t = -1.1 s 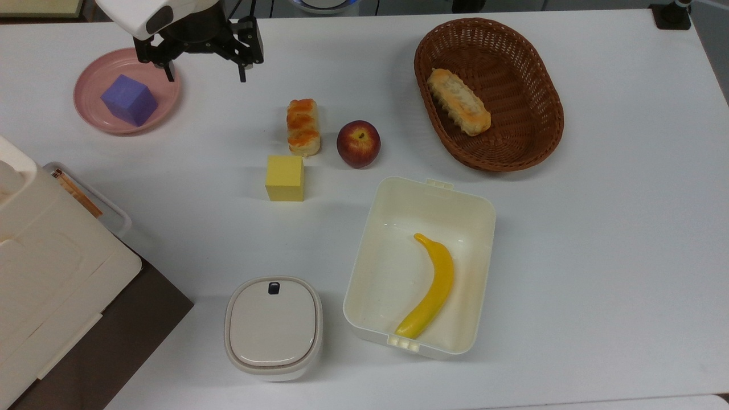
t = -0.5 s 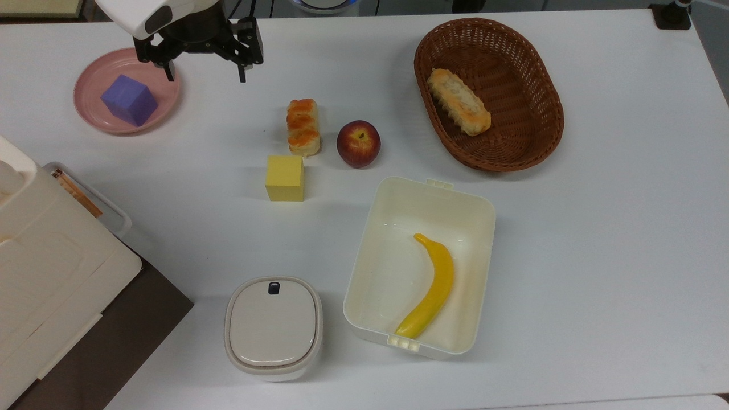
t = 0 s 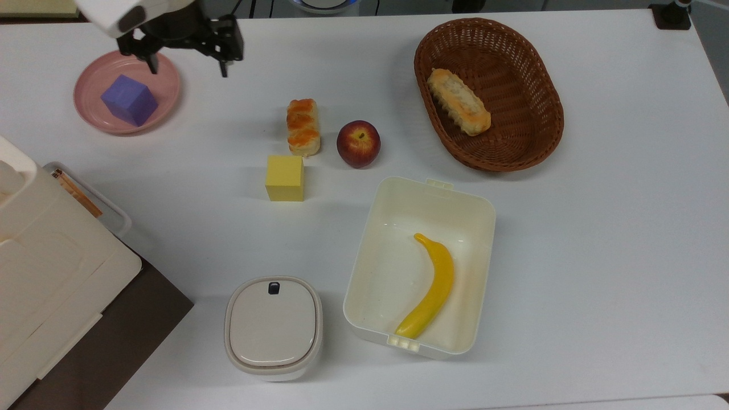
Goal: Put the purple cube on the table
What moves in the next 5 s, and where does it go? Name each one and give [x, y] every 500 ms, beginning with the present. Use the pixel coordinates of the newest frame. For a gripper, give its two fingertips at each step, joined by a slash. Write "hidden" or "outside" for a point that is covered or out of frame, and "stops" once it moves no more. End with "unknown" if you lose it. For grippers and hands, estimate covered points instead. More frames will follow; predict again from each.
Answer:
purple cube: [129, 100] [129, 100] [129, 100] [129, 100] [129, 100] [131, 99] [111, 97] [99, 91] [93, 90] stops
pink plate: [128, 90] [128, 90] [128, 90] [128, 90] [128, 90] [128, 90] [126, 90] [116, 88] stops
gripper: [158, 67]/[222, 70] [107, 66]/[163, 74] [83, 73]/[132, 82] [98, 85]/[144, 93] [103, 89]/[148, 97] [107, 89]/[140, 95] [124, 92]/[126, 93] [96, 84]/[130, 90] [80, 78]/[129, 87] [62, 62]/[111, 74] [61, 65]/[108, 77]

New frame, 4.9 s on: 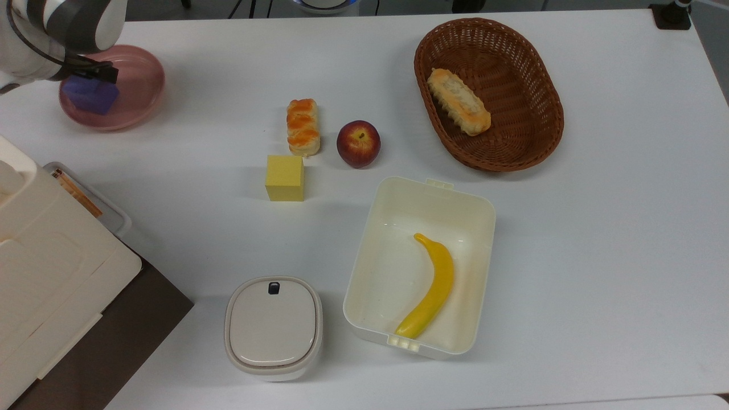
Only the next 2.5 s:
purple cube: [91, 90] [91, 90] [104, 97] [133, 99] [190, 120] [244, 163]
gripper: [61, 64]/[109, 76] [69, 73]/[108, 83] [88, 83]/[116, 89] [107, 78]/[137, 82] [175, 104]/[204, 106] [180, 110]/[235, 113]

